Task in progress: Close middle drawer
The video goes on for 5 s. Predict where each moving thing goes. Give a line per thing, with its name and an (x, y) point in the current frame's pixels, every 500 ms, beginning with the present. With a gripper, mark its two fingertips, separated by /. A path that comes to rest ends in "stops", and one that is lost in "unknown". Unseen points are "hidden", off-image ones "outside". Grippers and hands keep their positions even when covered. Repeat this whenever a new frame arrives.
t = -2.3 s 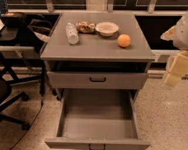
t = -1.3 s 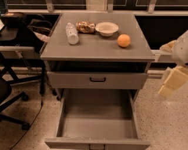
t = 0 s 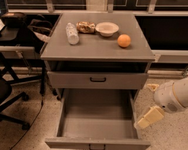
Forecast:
robot gripper with yellow fingers: (147, 86)/(136, 127) (145, 89)/(134, 129) (142, 93)/(132, 132) (141, 99)/(130, 137) (144, 109)/(129, 144) (147, 118)/(130, 148) (149, 125)/(131, 149) (141, 131)/(133, 144) (136, 136)/(135, 138) (136, 138)/(136, 140) (137, 139)/(136, 142)

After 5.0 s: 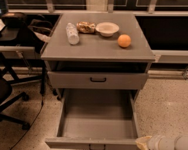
grey drawer with black handle: (97, 120) (97, 120) (97, 120) (97, 120) (97, 120) (97, 120) (97, 118) (97, 116) (97, 116) (97, 115) (97, 114)
robot gripper with yellow fingers: (137, 139)/(136, 142) (136, 140)/(135, 142) (135, 141)/(134, 143) (135, 143)/(135, 145) (136, 148)/(135, 149) (136, 149)/(135, 149) (132, 145)/(132, 147) (129, 141)/(128, 143) (128, 140)/(127, 142) (127, 139)/(126, 140) (126, 135)/(125, 137)

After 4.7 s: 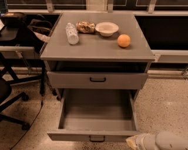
grey drawer with black handle: (97, 115) (97, 113) (97, 110) (97, 108) (97, 107) (97, 104) (97, 102) (97, 100) (97, 98) stops
robot gripper with yellow fingers: (127, 139)/(126, 140) (125, 134)/(124, 136) (121, 128)/(120, 130) (119, 124)/(118, 126) (117, 120)/(117, 122) (117, 116)/(116, 118) (117, 112)/(116, 113) (115, 106)/(115, 108) (114, 101)/(113, 102) (114, 98)/(113, 100) (117, 100)/(113, 105)

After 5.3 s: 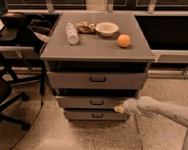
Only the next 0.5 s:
robot gripper with yellow fingers: (119, 101)/(114, 108) (125, 100)/(111, 115)

